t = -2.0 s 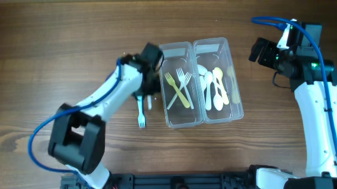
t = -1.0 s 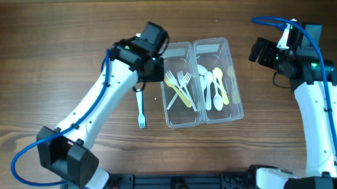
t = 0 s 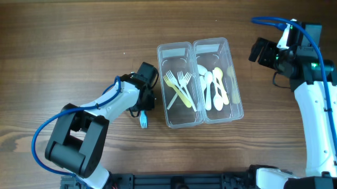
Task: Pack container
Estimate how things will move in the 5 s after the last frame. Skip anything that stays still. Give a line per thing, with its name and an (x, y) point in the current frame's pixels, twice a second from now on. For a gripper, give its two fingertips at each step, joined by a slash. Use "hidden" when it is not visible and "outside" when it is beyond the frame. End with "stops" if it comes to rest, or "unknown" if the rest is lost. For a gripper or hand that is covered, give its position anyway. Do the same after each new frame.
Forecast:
light blue plastic fork: (142, 109) (159, 99) (176, 90) (180, 87) (180, 87) (180, 87) (180, 87) (167, 89) (164, 89) stops
white plastic fork: (180, 88) (180, 88) (180, 88) (180, 88) (180, 88) (180, 88) (180, 88) (167, 90) (164, 90) stops
white plastic fork: (187, 90) (188, 86) (189, 81) (191, 74) (191, 73) (188, 71) (184, 67) (172, 68) (169, 69) stops
clear plastic container of forks: (180, 85) (180, 85) (180, 85) (180, 85) (180, 85) (180, 85) (180, 85) (167, 87) (164, 87) stops
clear plastic container of spoons: (217, 80) (217, 80) (217, 80) (217, 80) (217, 80) (217, 80) (217, 80) (204, 82) (201, 83) stops
left gripper: (140, 106)/(145, 107) (157, 96)/(162, 96) (174, 85)/(178, 86) (130, 74)/(150, 77) (119, 75)/(143, 79) (117, 77)/(140, 81) (114, 78)/(137, 82) (111, 78)/(134, 81) (110, 79)/(132, 82) (69, 88)/(108, 89) (58, 94)/(101, 94)
right gripper: (252, 58)/(272, 65) (252, 58)/(272, 65) (252, 58)/(272, 65) (249, 60)/(268, 67) (215, 68)/(222, 71) (219, 71)/(223, 74) (234, 73)/(238, 75) (223, 76)/(226, 78) (232, 66)/(243, 69) (270, 80)/(279, 78) (265, 93)/(295, 86)

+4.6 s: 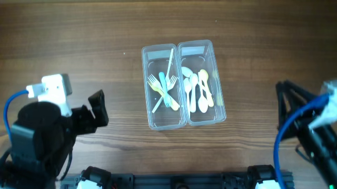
left gripper: (59, 90)/(102, 90) (58, 95)/(101, 95) (58, 96)/(101, 96) (58, 96)/(101, 96) (58, 96)/(101, 96) (58, 96)/(101, 96) (58, 96)/(101, 96) (64, 93)/(102, 93) (80, 107)/(110, 104) (85, 111)/(114, 108) (86, 111)/(114, 108)
right gripper: (279, 84)/(287, 81) (262, 96)/(297, 88) (255, 103)/(295, 94) (257, 97)/(296, 93) (241, 101)/(274, 100) (235, 104)/(266, 102) stops

